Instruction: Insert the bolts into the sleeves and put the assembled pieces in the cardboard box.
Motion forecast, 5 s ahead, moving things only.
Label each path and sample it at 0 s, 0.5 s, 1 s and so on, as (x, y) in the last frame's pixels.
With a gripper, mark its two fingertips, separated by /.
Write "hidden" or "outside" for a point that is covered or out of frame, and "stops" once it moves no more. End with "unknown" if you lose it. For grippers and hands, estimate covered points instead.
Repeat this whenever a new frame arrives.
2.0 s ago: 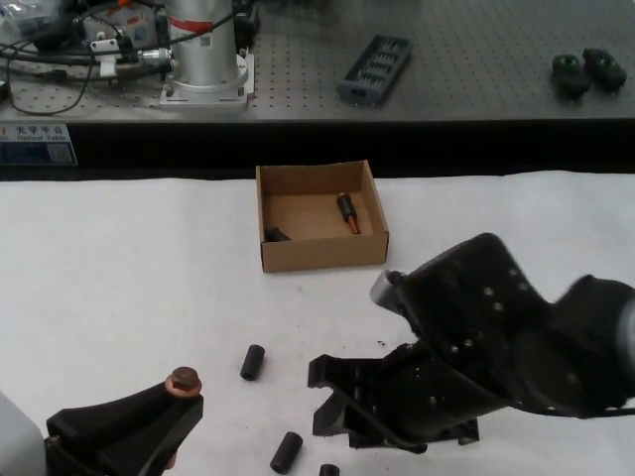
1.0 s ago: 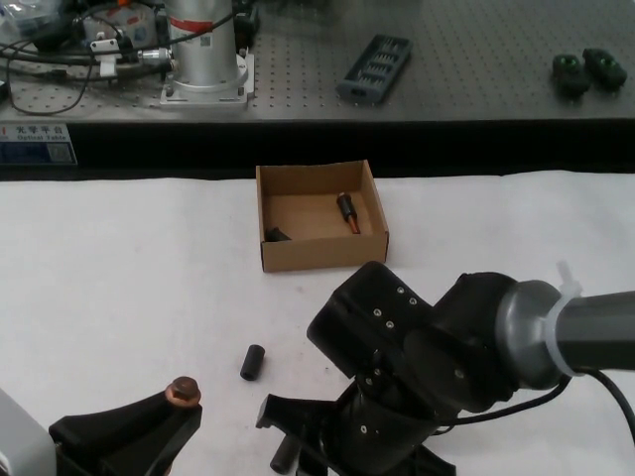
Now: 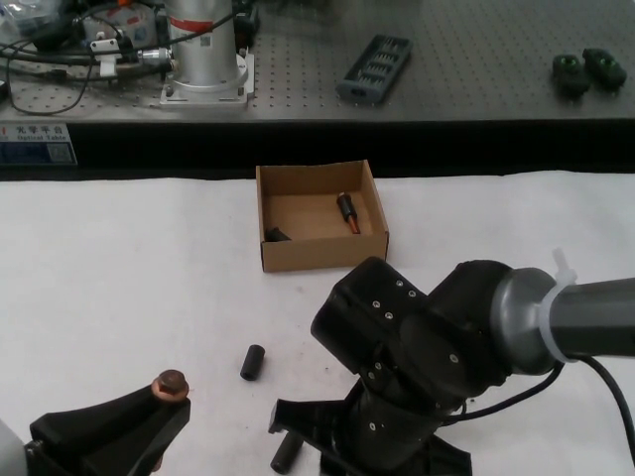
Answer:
rusty flange bolt: (164, 422) (163, 425) (163, 423) (162, 395) (187, 370) (208, 392) (315, 423) (374, 433) (390, 439) stops
black sleeve: hidden hidden hidden hidden (369, 411) (400, 466) (397, 474) (400, 470) (401, 470) (400, 473) hidden
robot's left gripper: (163, 403)/(173, 411) (163, 406)/(173, 414) (163, 409)/(173, 418) (161, 381)/(172, 389) (187, 356)/(197, 369) (204, 376)/(212, 394) (321, 410)/(328, 428) (381, 421)/(388, 436) (394, 429)/(401, 444) stops
robot's right gripper: outside outside (302, 454)/(314, 454) (337, 371)/(347, 365) (362, 401)/(370, 390) (397, 462)/(403, 445) outside/(397, 464) (396, 471)/(401, 454) (397, 469)/(401, 452) outside/(398, 461) outside/(394, 474)

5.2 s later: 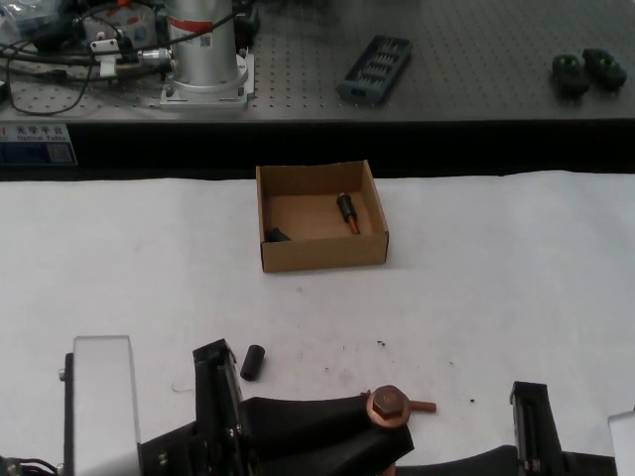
rusty flange bolt: (388, 434) (393, 448) (398, 461) (403, 469) (409, 472) (414, 473) (415, 474) (416, 474) (417, 474) hidden hidden
robot's left gripper: (393, 423)/(400, 438) (400, 439)/(406, 455) (405, 454)/(410, 470) (410, 470)/outside outside outside outside outside outside outside (398, 466)/outside

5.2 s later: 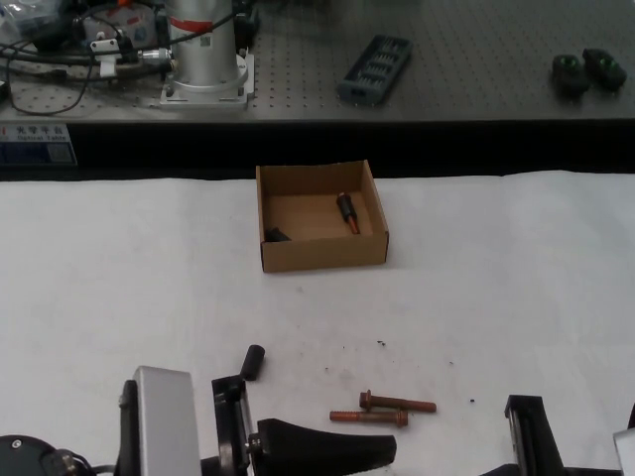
rusty flange bolt: hidden hidden hidden hidden (420, 431) (437, 372) (475, 214) (499, 76) (402, 121) (385, 150) (368, 178)
black sleeve: hidden hidden hidden hidden (420, 431) (438, 370) (477, 208) (501, 66) (401, 113) (384, 142) (367, 170)
robot's left gripper: (394, 464)/outside outside (375, 472)/outside (292, 380)/(326, 434) (196, 320)/(198, 321) (47, 297)/(48, 297) (26, 289)/(28, 289) (73, 301)/(75, 302) (107, 314)/(108, 315) (131, 320)/(133, 321) (130, 318)/(131, 318)
robot's right gripper: outside outside outside (402, 472)/(407, 455) (413, 436)/(420, 421) (443, 356)/(453, 346) (447, 177)/(460, 171) (506, 55)/(520, 52) (405, 112)/(416, 110) (376, 102)/(385, 100) (367, 131)/(375, 131)

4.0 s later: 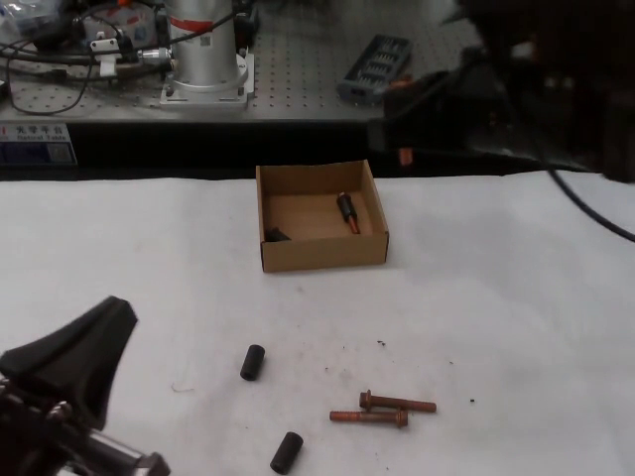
rusty flange bolt: (402, 121) (385, 150) (368, 178) (355, 202) (357, 206) (339, 212) (330, 214) (334, 213) stops
black sleeve: (401, 113) (384, 142) (367, 170) (354, 195) (355, 201) (336, 207) (326, 210) (330, 209) stops
bolt with black sleeve: (348, 212) (348, 212) (348, 212) (346, 212) (329, 214) (309, 217) stops
bolt with black sleeve: (284, 241) (284, 241) (284, 241) (286, 240) (298, 236) (305, 233) stops
robot's left gripper: (107, 314)/(108, 315) (131, 320)/(133, 321) (130, 318)/(131, 318) (130, 318)/(131, 318) (130, 318)/(131, 318) (131, 318)/(133, 319) (204, 336)/(205, 337) (225, 339)/(226, 340) (207, 352)/(208, 352) (178, 377)/(179, 377) (178, 377)/(179, 377)
robot's right gripper: (405, 112)/(416, 110) (376, 102)/(385, 100) (367, 131)/(375, 131) (353, 180)/(361, 180) (331, 173)/(351, 176) (355, 90)/(377, 89) (460, 140)/(481, 131) (499, 320)/(514, 298) (460, 403)/(466, 376) (423, 354)/(425, 346) (397, 395)/(400, 384)

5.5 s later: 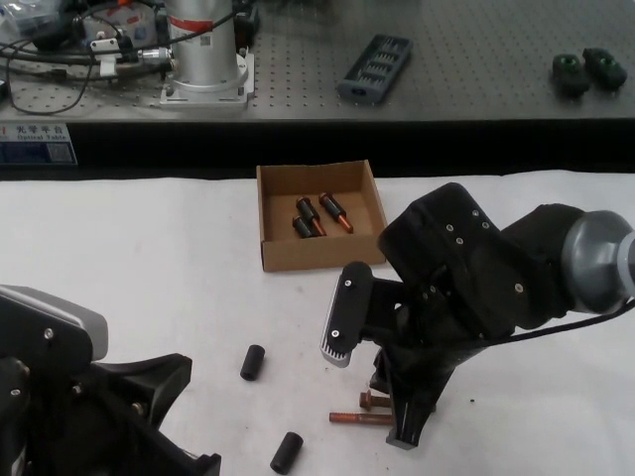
rusty flange bolt: (398, 404) (398, 404) (397, 406) (395, 407) (398, 362) (428, 271) (471, 184) hidden hidden hidden hidden
robot's left gripper: (179, 371)/(180, 371) (179, 370)/(180, 371) (178, 375)/(180, 376) (178, 376)/(179, 376) (178, 375)/(179, 376) (169, 371)/(170, 371) (211, 292)/(212, 293) (269, 305)/(291, 317) (306, 297)/(326, 307) (276, 344)/(295, 354) (289, 371)/(307, 381)
robot's right gripper: (383, 379)/(387, 364) (385, 395)/(389, 379) (385, 408)/(389, 393) (382, 407)/(383, 401) (387, 386)/(388, 379) (404, 264)/(409, 258) (486, 134)/(494, 128) (618, 114)/(629, 109) outside outside outside

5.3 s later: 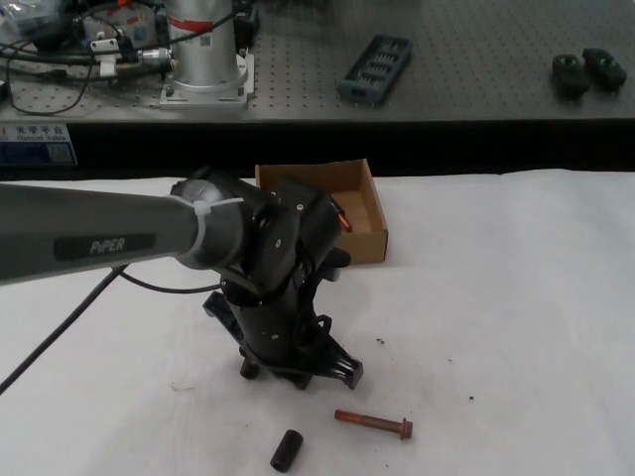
robot's left gripper: (292, 374)/(310, 383) (290, 373)/(308, 383) (289, 373)/(306, 382) (288, 317)/(307, 328) (241, 216)/(262, 226) (208, 209)/(230, 219) (214, 260)/(234, 270) (215, 313)/(233, 322) (220, 356)/(238, 365) stops

